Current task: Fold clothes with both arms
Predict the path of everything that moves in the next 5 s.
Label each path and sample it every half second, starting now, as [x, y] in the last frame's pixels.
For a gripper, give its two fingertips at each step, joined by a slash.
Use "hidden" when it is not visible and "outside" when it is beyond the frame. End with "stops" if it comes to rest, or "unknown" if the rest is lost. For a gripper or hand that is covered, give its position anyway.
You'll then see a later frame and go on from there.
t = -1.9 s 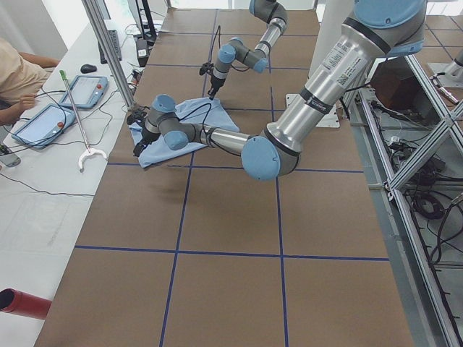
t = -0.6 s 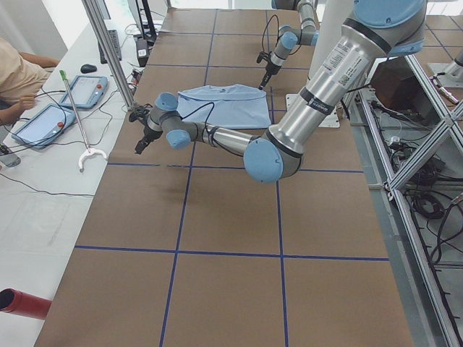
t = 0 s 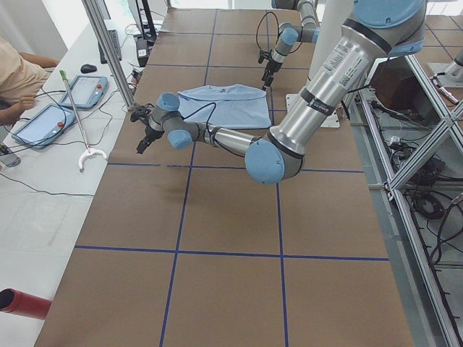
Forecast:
robot's left gripper: [141, 152]/[152, 141] [142, 152]/[153, 141] [143, 153]/[154, 141] [144, 153]/[155, 142] [144, 153]/[155, 142] [144, 153]/[155, 142] [147, 153]/[158, 141] [149, 154]/[159, 143] stops
robot's right gripper: [263, 91]/[262, 82] [267, 93]/[263, 85] [267, 97]/[263, 90] [265, 97]/[262, 92] [264, 96]/[263, 94] [261, 93]/[261, 93] [259, 88]/[258, 88] [263, 87]/[263, 86] [268, 88]/[268, 87] [263, 87]/[262, 79] [260, 92]/[257, 83]

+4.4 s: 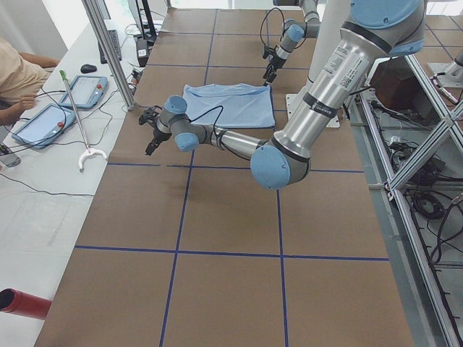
robot's left gripper: [149, 154]/[160, 142] [152, 153]/[163, 141] [152, 154]/[163, 142] [154, 155]/[164, 143] [154, 155]/[165, 143] [155, 155]/[165, 142] [156, 155]/[167, 142] [156, 155]/[167, 142] [156, 155]/[167, 142] [156, 154]/[167, 142] [166, 145]/[175, 132]
robot's right gripper: [264, 87]/[264, 80] [260, 92]/[257, 82] [260, 94]/[256, 84] [257, 92]/[254, 81] [253, 87]/[250, 76] [248, 82]/[245, 71] [239, 90]/[236, 79] [238, 93]/[236, 82] [238, 92]/[235, 80] [233, 86]/[230, 74] [232, 81]/[230, 70]

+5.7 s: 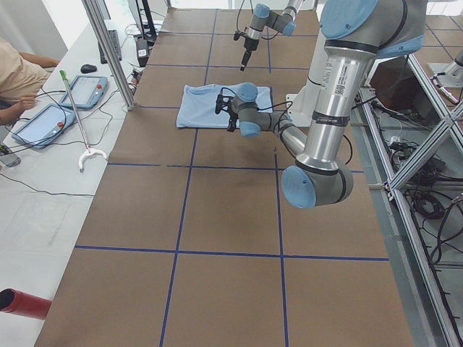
robot's left gripper: [230, 129]/[232, 113] [263, 131]/[262, 116] [271, 127]/[269, 117] [273, 127]/[270, 117] [272, 126]/[270, 117] [271, 120]/[271, 120] [271, 119]/[271, 118] stops
robot's right gripper: [242, 72]/[244, 68] [249, 73]/[254, 70] [250, 73]/[255, 71] [250, 74]/[255, 72] [250, 74]/[254, 72] [250, 76]/[255, 74] [254, 84]/[262, 81] [259, 90]/[267, 86] [261, 92]/[268, 88] [261, 94]/[268, 90] [262, 94]/[267, 92]

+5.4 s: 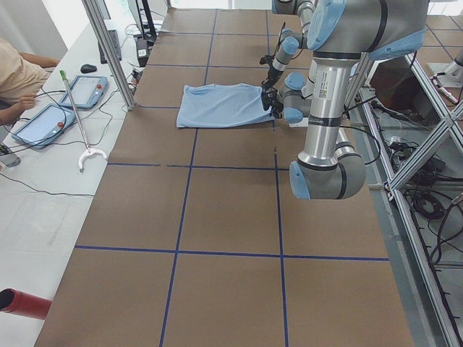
light blue shirt: [226, 106] [231, 104] [236, 103] [236, 104] [232, 108] [229, 109] stops
robot's left gripper: [271, 115]/[271, 114] [271, 111]/[271, 111] [278, 91]/[278, 91] [277, 86]/[277, 85] [247, 92]/[247, 92] [226, 104]/[226, 104] [218, 115]/[218, 115] [216, 118]/[216, 118] [209, 119]/[211, 110] [201, 120]/[205, 106] [201, 120]/[205, 106]
robot's right gripper: [263, 94]/[264, 94] [261, 90]/[262, 90] [266, 72]/[267, 72] [265, 70]/[266, 70] [242, 75]/[242, 75] [224, 83]/[225, 82] [217, 90]/[217, 90] [215, 91]/[216, 91] [210, 89]/[216, 86] [223, 100]/[227, 92] [222, 103]/[224, 93]

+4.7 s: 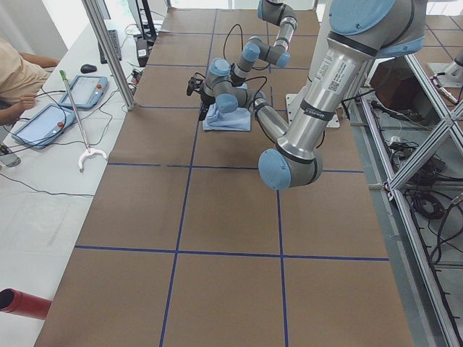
robot's left gripper: [201, 120]/[205, 106] [201, 120]/[205, 106] [202, 122]/[206, 108] [217, 126]/[220, 113] [217, 129]/[220, 117] [199, 133]/[201, 121] [179, 135]/[182, 123] [183, 129]/[189, 116] [183, 139]/[193, 126] [184, 171]/[197, 156] [192, 206]/[204, 187]
robot's right gripper: [226, 103]/[229, 94] [214, 101]/[217, 90] [188, 87]/[193, 77] [180, 78]/[186, 69] [180, 78]/[186, 69] [180, 78]/[186, 69] [182, 78]/[188, 70] [186, 68]/[189, 59] [197, 33]/[196, 24] [221, 14]/[220, 7] [237, 13]/[237, 7]

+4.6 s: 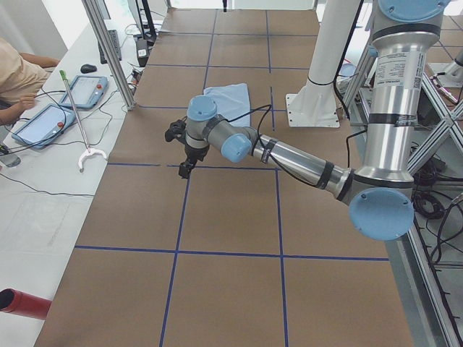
robot's left gripper: [185, 175]/[199, 160] [193, 209]/[205, 190] [202, 232]/[213, 211] [205, 238]/[216, 216] [218, 250]/[226, 226] [220, 255]/[227, 229] stops
robot's right gripper: [224, 14]/[223, 7] [238, 13]/[238, 6] [242, 12]/[242, 6] stops

